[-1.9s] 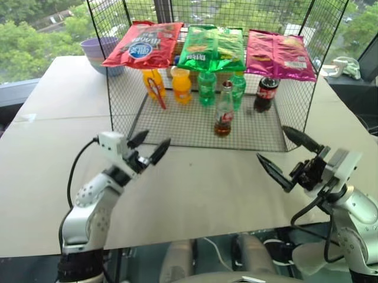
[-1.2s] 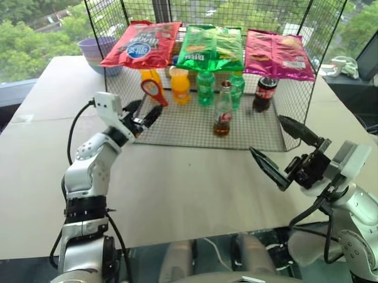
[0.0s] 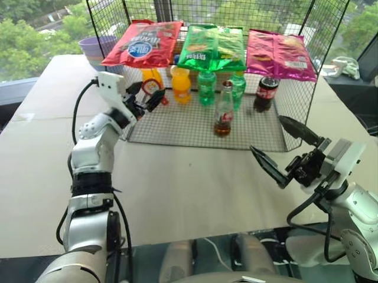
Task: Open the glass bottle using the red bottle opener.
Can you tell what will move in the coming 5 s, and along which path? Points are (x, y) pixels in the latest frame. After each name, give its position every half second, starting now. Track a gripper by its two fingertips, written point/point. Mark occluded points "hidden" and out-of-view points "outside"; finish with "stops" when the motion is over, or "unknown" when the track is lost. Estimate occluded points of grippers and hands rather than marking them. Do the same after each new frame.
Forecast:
red bottle opener: (154, 91) (155, 91) (156, 92) (158, 92) (161, 93) (174, 120) (202, 137) (211, 142) (214, 145) (217, 149) (225, 149)
left gripper: (143, 81)/(165, 89) (153, 87)/(160, 89) (157, 89)/(160, 91) (159, 88)/(161, 90) (162, 88)/(164, 90) (175, 114)/(176, 116) (203, 131)/(205, 133) (212, 137)/(213, 138) (215, 140)/(217, 142) (218, 143)/(220, 146) (205, 139)/(212, 147)
right gripper: (279, 116)/(250, 146) (281, 116)/(252, 143) (282, 118)/(254, 143) (279, 131)/(253, 156) (277, 137)/(252, 162) (270, 134)/(247, 155) (239, 142)/(225, 156) (227, 147)/(218, 158) (222, 151)/(216, 160) (217, 156)/(213, 161) (224, 156)/(221, 161)

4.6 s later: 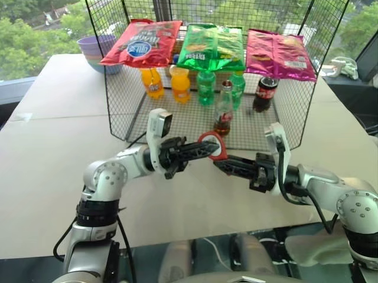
red bottle opener: (217, 149) (228, 149) (244, 151) (249, 152) (254, 153) (259, 153) (255, 150) (251, 152) (247, 142) (237, 128) (219, 125)
glass cola bottle: (224, 111) (225, 111) (226, 111) (226, 111) (226, 111) (226, 114) (196, 139) (196, 146) stops
metal bottle cap: (227, 84) (228, 84) (229, 84) (229, 84) (230, 84) (228, 87) (192, 110) (196, 123) stops
left gripper: (217, 144)/(220, 146) (202, 137)/(210, 147) (187, 125)/(202, 141) (203, 113)/(219, 130) (219, 103)/(236, 119) (224, 108)/(235, 119) (195, 131)/(204, 147) (196, 130)/(210, 149) (197, 128)/(211, 146) (199, 131)/(210, 144) (199, 132)/(210, 146)
right gripper: (217, 157)/(213, 162) (226, 156)/(223, 161) (241, 157)/(237, 162) (246, 156)/(242, 161) (252, 156)/(247, 161) (257, 155)/(252, 159) (253, 153)/(249, 157) (250, 154)/(245, 158) (247, 143)/(242, 148) (239, 127)/(235, 133) (223, 121)/(220, 127)

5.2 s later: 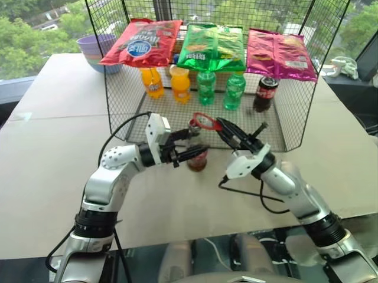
red bottle opener: (211, 123) (207, 125) (205, 125) (208, 125) (210, 121) (228, 113) (244, 118) (242, 164) (245, 166) stops
metal bottle cap: (194, 123) (194, 123) (193, 123) (196, 122) (199, 121) (187, 146) (173, 171) (169, 173) (169, 177) stops
left gripper: (199, 133)/(210, 146) (198, 133)/(209, 146) (197, 133)/(208, 145) (199, 133)/(210, 145) (202, 132)/(212, 145) (201, 132)/(211, 146) (198, 132)/(209, 146) (196, 132)/(207, 146) (193, 133)/(205, 149) (181, 136)/(197, 156) (145, 144)/(164, 155)
right gripper: (217, 118)/(214, 125) (213, 119)/(210, 127) (211, 119)/(208, 127) (213, 118)/(211, 126) (214, 113)/(214, 121) (231, 107)/(229, 114) (247, 115)/(243, 121) (246, 165)/(238, 171) (261, 156)/(242, 168) (269, 147)/(248, 162) (287, 160)/(266, 177)

